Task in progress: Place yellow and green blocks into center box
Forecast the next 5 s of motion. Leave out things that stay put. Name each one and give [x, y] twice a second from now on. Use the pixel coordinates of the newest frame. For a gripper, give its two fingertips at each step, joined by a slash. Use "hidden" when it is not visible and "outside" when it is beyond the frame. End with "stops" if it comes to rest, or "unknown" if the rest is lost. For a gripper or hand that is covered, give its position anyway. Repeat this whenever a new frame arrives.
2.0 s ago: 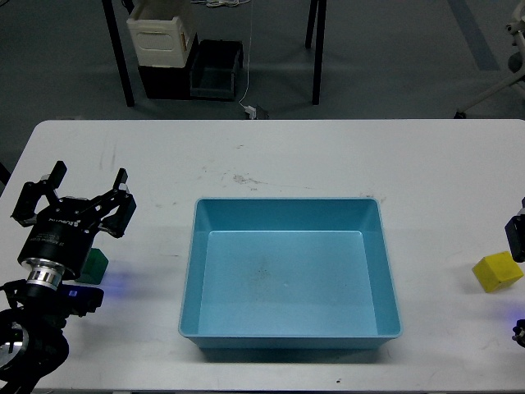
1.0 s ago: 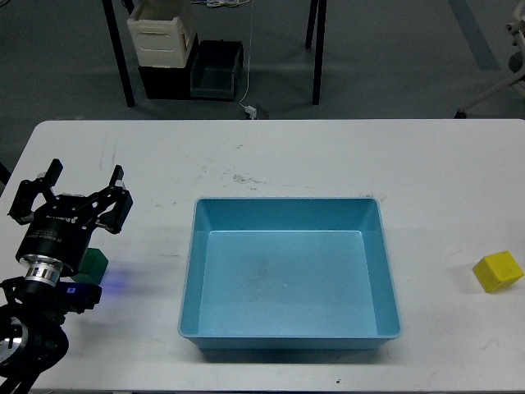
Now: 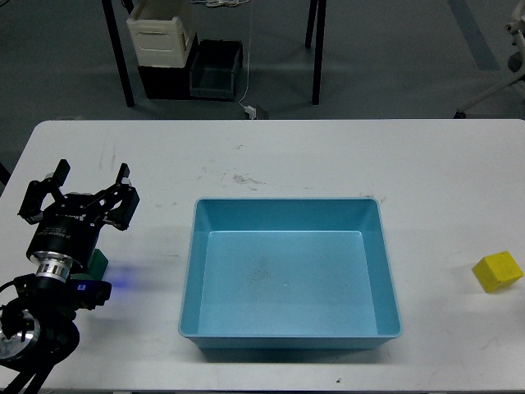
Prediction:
yellow block: [498, 272] [498, 272] [498, 272] [495, 272] [489, 273] [499, 245] [504, 172] [452, 86] [332, 158] [309, 250] [305, 259]
left gripper: [65, 162]/[125, 165] [61, 161]/[122, 164] [60, 161]/[121, 164] [64, 163]/[124, 165] [63, 163]/[123, 164] [41, 148]/[103, 151] [24, 138]/[87, 144] [0, 119]/[63, 124] [0, 122]/[66, 126] [0, 121]/[63, 125] [0, 115]/[56, 120]
right gripper: outside [503, 250]/[523, 228] [484, 254]/[514, 248] [472, 275]/[501, 267] [472, 281]/[497, 270] [486, 254]/[510, 243] [491, 180]/[518, 169] [441, 96]/[471, 85] [332, 179]/[357, 144] [311, 268]/[320, 231] [307, 274]/[314, 239]

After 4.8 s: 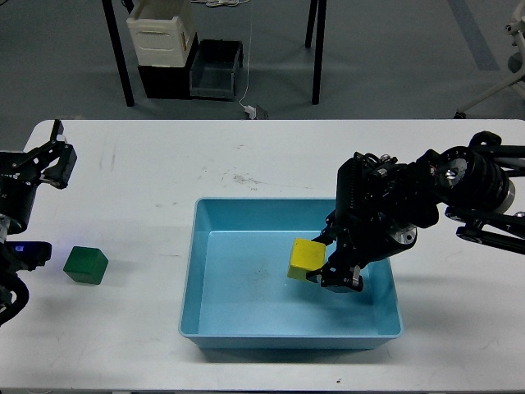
yellow block: [306, 259] [304, 259] [306, 269] stops
green block: [86, 265] [86, 265] [86, 265] [86, 265] [86, 265] [86, 265] [86, 265] [86, 265] [86, 265] [93, 267] [100, 268]
left gripper: [0, 117]/[58, 122] [0, 111]/[51, 116] [0, 88]/[31, 93] outside outside [80, 152]/[114, 180] [90, 194]/[120, 225] [72, 228]/[102, 256] [62, 257]/[92, 283] [82, 251]/[106, 274] [103, 244]/[121, 264]
right gripper: [308, 277]/[315, 240] [304, 269]/[312, 236] [283, 223]/[303, 185] [265, 136]/[292, 108] [357, 120]/[376, 103] [479, 127]/[486, 118] [523, 158]/[523, 153] [523, 161]/[523, 156] stops

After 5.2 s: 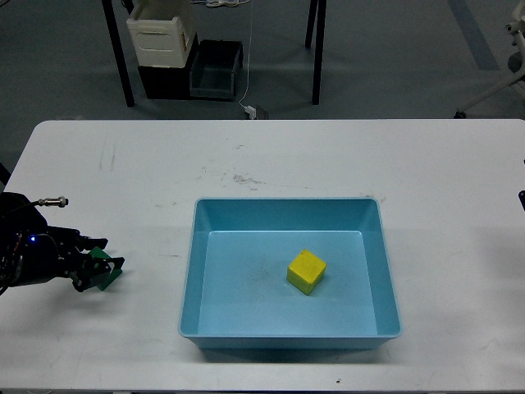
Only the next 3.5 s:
green block: [101, 268] [101, 224] [130, 156] [197, 227] [245, 270] [262, 278] [272, 282] [272, 282]
left gripper: [106, 243]/[123, 263] [101, 199]/[121, 215] [125, 127]/[146, 143] [208, 200]/[221, 225] [268, 238]/[277, 266] [293, 205]/[311, 223] [269, 146]/[292, 153] [96, 76]/[149, 117]
right gripper: [523, 161]/[523, 156] [521, 164]/[523, 159] [522, 165]/[523, 160] [520, 169]/[523, 164] [518, 171]/[523, 166] [517, 174]/[523, 169] [514, 174]/[523, 169] [509, 175]/[523, 170]

